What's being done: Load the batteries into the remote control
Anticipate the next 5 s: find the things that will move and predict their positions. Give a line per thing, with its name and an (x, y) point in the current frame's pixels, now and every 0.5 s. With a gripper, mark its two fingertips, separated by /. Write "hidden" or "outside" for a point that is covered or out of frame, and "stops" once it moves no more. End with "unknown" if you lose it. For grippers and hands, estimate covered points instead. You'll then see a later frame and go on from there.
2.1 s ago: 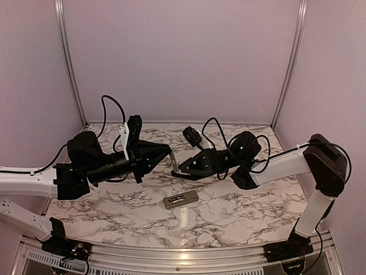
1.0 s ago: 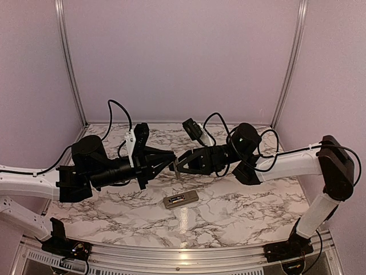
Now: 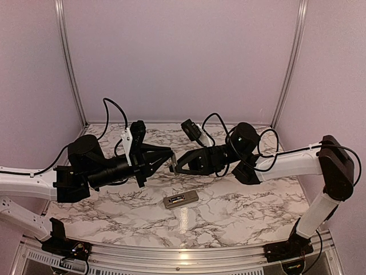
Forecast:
grey battery cover: (174, 164) (169, 162) (175, 157) (176, 165) (176, 172) (172, 173) (164, 171) (154, 174) (154, 174) (156, 180) (158, 185)
robot's left gripper: (171, 150)/(172, 153) (161, 141)/(171, 156) (144, 147)/(155, 156) (163, 158)/(170, 160) (166, 167)/(172, 169) (169, 168)/(171, 168) (160, 167)/(162, 167) (149, 169)/(150, 169) (148, 169)/(149, 169) (150, 176)/(151, 175) (152, 181)/(153, 180)
robot's right gripper: (176, 169)/(171, 169) (170, 169)/(167, 168) (174, 164)/(176, 161) (176, 177)/(178, 172) (176, 179)/(178, 173) (175, 180)/(177, 174) (181, 167)/(192, 150) (196, 173)/(206, 170) (193, 183)/(201, 183) (191, 189)/(197, 189) (192, 198)/(198, 198)

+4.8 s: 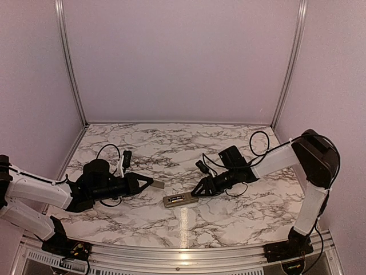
grey battery cover: (157, 184) (160, 188) (166, 195) (171, 198) stops
robot's left gripper: (151, 181)/(152, 180) (155, 185)/(156, 184) (161, 192)/(162, 191) (167, 194)/(168, 193) stops
robot's right gripper: (192, 195)/(197, 195) (191, 198)/(196, 198) (192, 203)/(197, 204) (191, 204)/(197, 204) stops

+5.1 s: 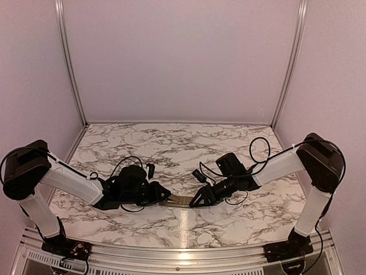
robot's left gripper: (168, 195)/(170, 194) (167, 199)/(173, 197) (163, 197)/(172, 195) (155, 194)/(165, 194) (158, 194)/(163, 194) (161, 196)/(164, 197) (163, 198)/(165, 198) stops

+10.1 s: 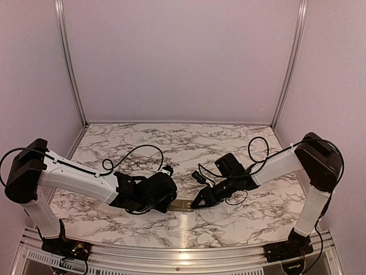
remote control: (178, 205) (178, 205) (178, 205) (178, 205) (177, 204) (175, 203) (175, 203) (176, 202) (175, 196) (181, 164) (181, 159)
grey battery cover: (173, 203) (173, 203) (173, 203) (173, 203) (172, 203) (170, 203) (170, 203) (171, 202) (170, 197) (177, 167) (177, 163)
robot's left gripper: (160, 194)/(170, 198) (159, 196)/(168, 200) (162, 199)/(170, 202) (160, 199)/(167, 201) (158, 200)/(162, 201) (147, 185)/(164, 194) (163, 188)/(174, 205) (168, 200)/(173, 211) (166, 194)/(171, 205) (174, 164)/(179, 174) (177, 161)/(180, 170)
robot's right gripper: (192, 207)/(195, 206) (192, 207)/(195, 206) (192, 207)/(195, 206) (192, 207)/(195, 206) (191, 207)/(195, 206) (193, 198)/(198, 197) (202, 176)/(208, 171) (210, 173)/(213, 165) (211, 172)/(213, 164) (204, 157)/(202, 145) (189, 159)/(184, 147)

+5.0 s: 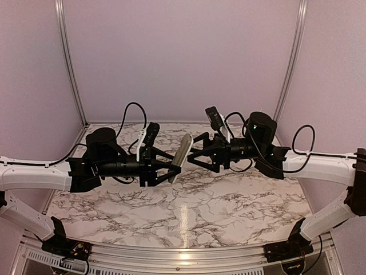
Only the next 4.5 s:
remote control: (181, 158) (181, 156) (181, 158) (182, 168) (184, 182) (183, 183) stops
robot's left gripper: (177, 161)/(180, 170) (179, 159)/(181, 168) (169, 153)/(178, 165) (127, 143)/(144, 142) (123, 156)/(142, 153) (128, 165)/(146, 163) (130, 165)/(147, 163) (130, 161)/(148, 160) (130, 134)/(150, 132) (123, 162)/(142, 159)
robot's right gripper: (188, 159)/(184, 148) (184, 155)/(180, 148) (179, 151)/(179, 146) (178, 171)/(184, 169) (178, 180)/(185, 177) (175, 180)/(182, 177) (173, 181)/(182, 178) (169, 181)/(183, 176) (194, 140)/(207, 138) (225, 159)/(235, 160)

